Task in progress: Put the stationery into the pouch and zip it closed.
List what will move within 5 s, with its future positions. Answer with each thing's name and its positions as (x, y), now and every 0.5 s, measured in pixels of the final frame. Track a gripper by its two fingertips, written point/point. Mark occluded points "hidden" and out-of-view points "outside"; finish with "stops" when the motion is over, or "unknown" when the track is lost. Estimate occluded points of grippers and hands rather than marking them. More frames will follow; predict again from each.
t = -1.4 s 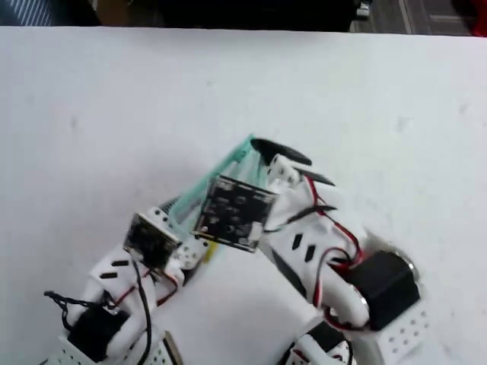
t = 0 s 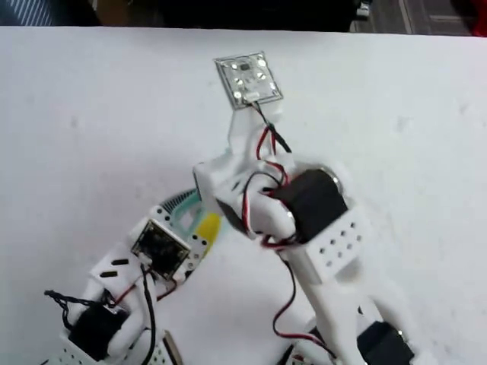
clear zip pouch with mint trim: (228, 190) (236, 190) (245, 190) (255, 209) (266, 239) (274, 231) (285, 217) (281, 221) (274, 228) (270, 229) (268, 221)
left gripper: (207, 188)/(221, 198) (189, 182)/(213, 193) (171, 177)/(206, 188) (142, 164)/(185, 178) (166, 169)/(207, 178) (208, 197)/(243, 221) (202, 198)/(238, 223) (204, 199)/(236, 234) (214, 205)/(241, 245) (227, 217)/(248, 248) (232, 227)/(248, 242)
right gripper: (215, 182)/(221, 175) (227, 179)/(233, 171) (239, 176)/(245, 167) (242, 190)/(248, 181) (239, 252)/(244, 242) (261, 241)/(265, 230) (274, 219)/(279, 207) (264, 221)/(269, 210) (252, 228)/(256, 217) (245, 232)/(249, 216) (239, 242)/(246, 201)

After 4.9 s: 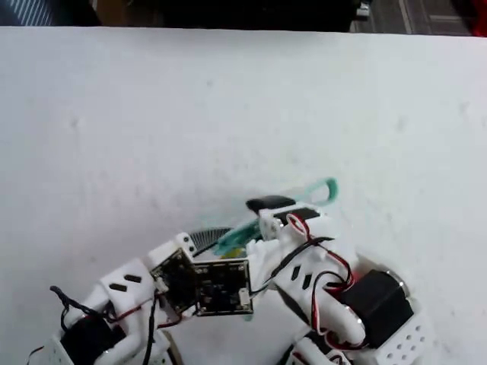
clear zip pouch with mint trim: (270, 224) (258, 206) (246, 187) (234, 169) (234, 169) (239, 172) (250, 178) (247, 190) (245, 188) (243, 184) (240, 179)
left gripper: (234, 229)/(250, 245) (225, 217)/(239, 231) (215, 206)/(229, 217) (205, 195)/(219, 204) (205, 195)/(219, 204) (208, 195)/(222, 205) (224, 196)/(234, 204) (221, 199)/(236, 204) (219, 200)/(235, 204) (218, 201)/(234, 204) (213, 198)/(231, 202)
right gripper: (242, 243)/(247, 202) (229, 236)/(242, 195) (216, 229)/(237, 187) (202, 222)/(232, 179) (199, 210)/(212, 199) (205, 192)/(216, 182) (221, 185)/(230, 177) (245, 163)/(254, 155) (239, 181)/(252, 169) (231, 205)/(247, 191) (230, 195)/(243, 181)

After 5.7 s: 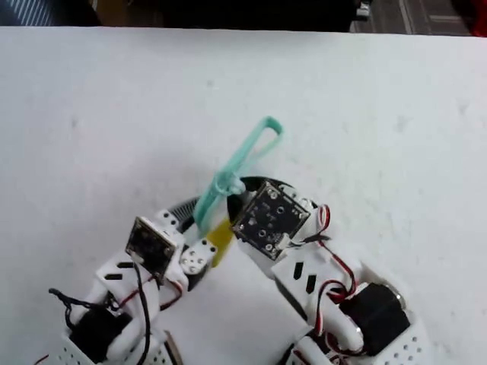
clear zip pouch with mint trim: (237, 176) (254, 182) (254, 187) (249, 189) (244, 185) (241, 181) (238, 176) (235, 172) (236, 171) (224, 168) (188, 132)
left gripper: (212, 195)/(231, 213) (228, 197)/(243, 204) (231, 200)/(246, 205) (226, 203)/(242, 206) (221, 203)/(237, 206) (216, 202)/(232, 206) (209, 202)/(226, 205) (206, 201)/(222, 204) (206, 201)/(222, 204) (195, 179)/(208, 179) (178, 141)/(189, 147)
right gripper: (228, 195)/(239, 179) (233, 191)/(247, 173) (254, 181)/(268, 162) (267, 170)/(278, 152) (273, 157)/(282, 140) (281, 133)/(290, 120) (291, 103)/(300, 95) (297, 83)/(306, 78) (297, 82)/(307, 77) (319, 97)/(375, 76) (351, 153)/(382, 144)

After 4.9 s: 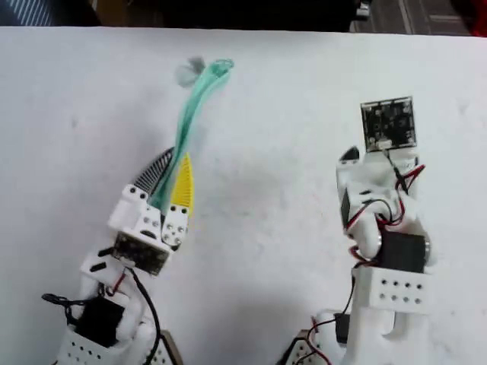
clear zip pouch with mint trim: (188, 134) (190, 123) (231, 159) (247, 186) (249, 206) (249, 210) (249, 210) (250, 210) (251, 210) (255, 210) (262, 210)
left gripper: (176, 146)/(187, 151) (186, 119)/(196, 129) (269, 136)/(272, 147) (293, 167)/(297, 179) (277, 164)/(294, 211) (197, 160)/(215, 202) (125, 165)/(140, 189) (152, 186)/(161, 196) (168, 191)/(175, 196) (165, 179)/(172, 183) (159, 160)/(165, 163)
right gripper: (355, 146)/(390, 137) (339, 179)/(352, 175) (356, 177)/(365, 177) (362, 177)/(369, 178) (362, 177)/(369, 178) (362, 177)/(369, 178) (362, 177)/(369, 178) (361, 179)/(369, 180) (356, 189)/(364, 189) (353, 195)/(361, 195) (353, 195)/(361, 195)

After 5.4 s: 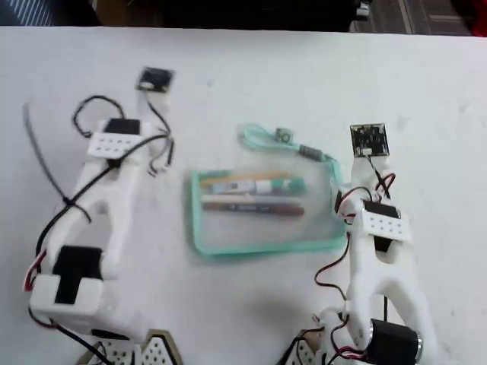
clear zip pouch with mint trim: (268, 210) (268, 210) (258, 212) (249, 214) stops
left gripper: (154, 144)/(160, 148) (125, 137)/(131, 137) (113, 140)/(119, 140) (112, 130)/(118, 130) (92, 105)/(98, 106) (66, 91)/(71, 93) outside (14, 273)/(15, 274) (59, 200)/(62, 201) (105, 159)/(108, 160) (126, 154)/(130, 155)
right gripper: (353, 195)/(361, 195) (350, 197)/(358, 197) (338, 199)/(345, 198) (335, 194)/(342, 192) (351, 165)/(359, 163) (370, 169)/(379, 168) (385, 240)/(394, 238) outside (367, 257)/(376, 256) (331, 191)/(338, 190) (313, 174)/(318, 173)

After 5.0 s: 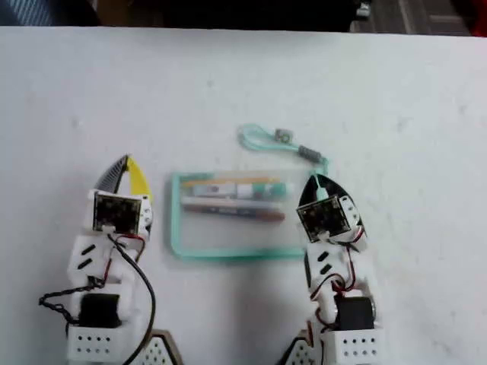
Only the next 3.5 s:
left gripper: (126, 154)/(130, 155) (134, 196)/(139, 197) (139, 237)/(145, 239) stops
right gripper: (313, 174)/(318, 173) (310, 215)/(317, 213) (310, 250)/(318, 249) stops

